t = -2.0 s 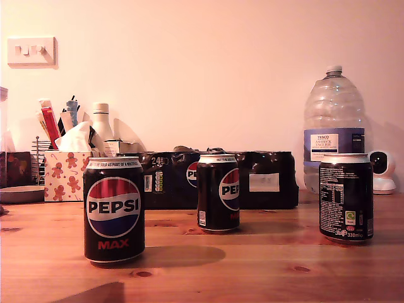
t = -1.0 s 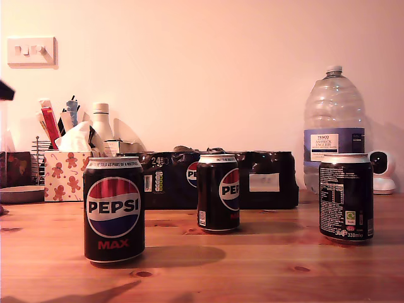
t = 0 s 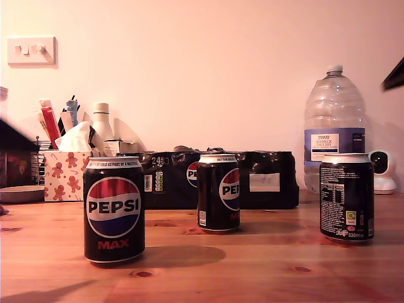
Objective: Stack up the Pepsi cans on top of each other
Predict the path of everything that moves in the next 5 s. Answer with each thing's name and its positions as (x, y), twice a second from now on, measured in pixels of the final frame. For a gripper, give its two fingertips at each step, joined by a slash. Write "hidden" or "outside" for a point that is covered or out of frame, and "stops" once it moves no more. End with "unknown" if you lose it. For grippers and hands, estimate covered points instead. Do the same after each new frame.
black Pepsi Max can: (114, 211) (114, 211) (114, 211) (114, 211) (115, 210) (115, 210) (115, 209) (142, 178) (170, 138) (182, 110) (197, 92)
left gripper: (38, 149)/(37, 148) (59, 135)/(56, 135) (83, 148)/(73, 147) (107, 184)/(89, 175) (129, 217)/(105, 199) (144, 220)/(120, 201) (140, 224)/(125, 206) (167, 192)/(152, 183) (192, 149)/(175, 147) (205, 122)/(189, 124) (220, 106)/(204, 108)
right gripper: (382, 87)/(403, 110) (353, 104)/(394, 127) (335, 110)/(385, 133) (332, 108)/(382, 131) (332, 107)/(381, 130) (332, 107)/(382, 130) (332, 108)/(381, 129) (335, 112)/(385, 133) (336, 114)/(387, 134) stops

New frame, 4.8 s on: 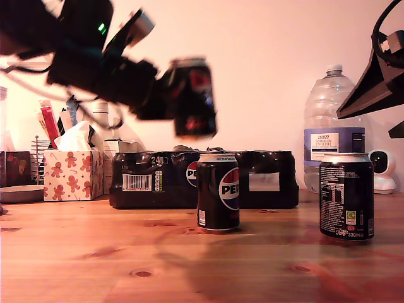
black Pepsi Max can: (193, 98) (204, 83) (207, 93) (211, 102) (215, 111) (217, 115) stops
left gripper: (215, 112)/(199, 114) (226, 97)/(210, 100) (230, 106)/(213, 110) (233, 116)/(217, 119) (236, 126)/(220, 127) (238, 129)/(222, 131) (239, 130)/(223, 131) (239, 130)/(223, 131) (240, 131)/(221, 133) (241, 131)/(218, 133) (244, 115)/(218, 121)

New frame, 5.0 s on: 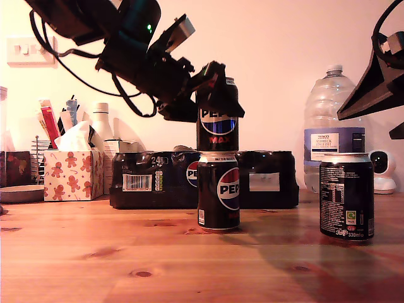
left gripper: (244, 114)/(218, 119) (246, 110)/(219, 116) (249, 96)/(222, 105) (246, 35)/(218, 52) outside (211, 0)/(195, 9) (174, 8)/(168, 11) (154, 51)/(153, 54) (155, 71)/(153, 74) (154, 76)/(152, 79) (152, 81)/(149, 85)
right gripper: (338, 116)/(389, 135) (338, 116)/(389, 135) (338, 117)/(389, 136) (337, 116)/(389, 135) (338, 119)/(390, 136) (350, 147)/(398, 156) (355, 160)/(400, 165) (349, 179)/(389, 179) (335, 190)/(370, 187) (325, 195)/(353, 190) (320, 199)/(339, 193)

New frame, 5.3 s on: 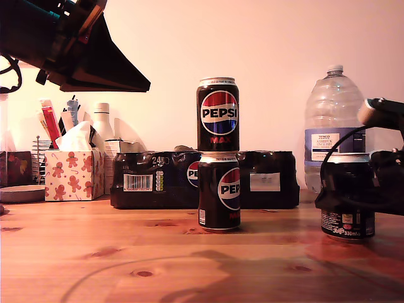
black Pepsi Max can: (348, 198) (341, 198) (325, 196) (326, 172) (320, 132) (295, 61) (267, 25) (241, 26) (220, 30) (220, 34) (219, 37)
right gripper: (316, 203)/(330, 195) (309, 203)/(322, 196) (293, 201)/(307, 194) (294, 176)/(309, 173) (287, 139)/(305, 141) (265, 66)/(287, 76) (239, 26)/(261, 39) (213, 26)/(236, 41) (193, 31)/(217, 45) (193, 39)/(217, 52) (193, 46)/(216, 57)

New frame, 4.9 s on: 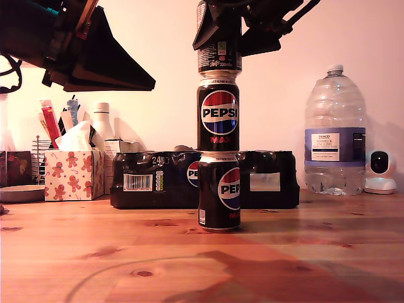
right gripper: (193, 46)/(217, 57) (192, 48)/(216, 60) (196, 49)/(219, 61) (197, 51)/(220, 62) (194, 52)/(217, 63) (192, 52)/(215, 62) (193, 52)/(217, 62) (193, 52)/(217, 62) (193, 52)/(217, 62) (193, 52)/(217, 62) (193, 53)/(223, 65)

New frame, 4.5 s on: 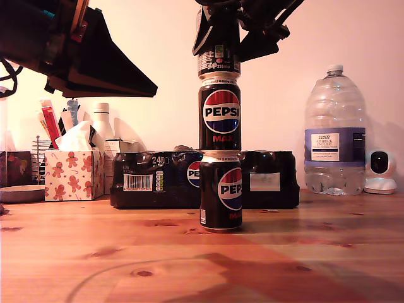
left gripper: (157, 90)/(155, 93) (157, 90)/(154, 94) (157, 90)/(154, 94) (157, 90)/(154, 94) (157, 91)/(154, 94) (157, 90)/(154, 94) (157, 89)/(154, 93) (157, 87)/(155, 91) (159, 68)/(157, 72) (162, 39)/(160, 43) (134, 39)/(133, 42)
right gripper: (193, 52)/(217, 62) (193, 53)/(223, 65) (193, 54)/(230, 68) (192, 53)/(232, 68) (189, 44)/(228, 59) outside outside outside outside outside outside

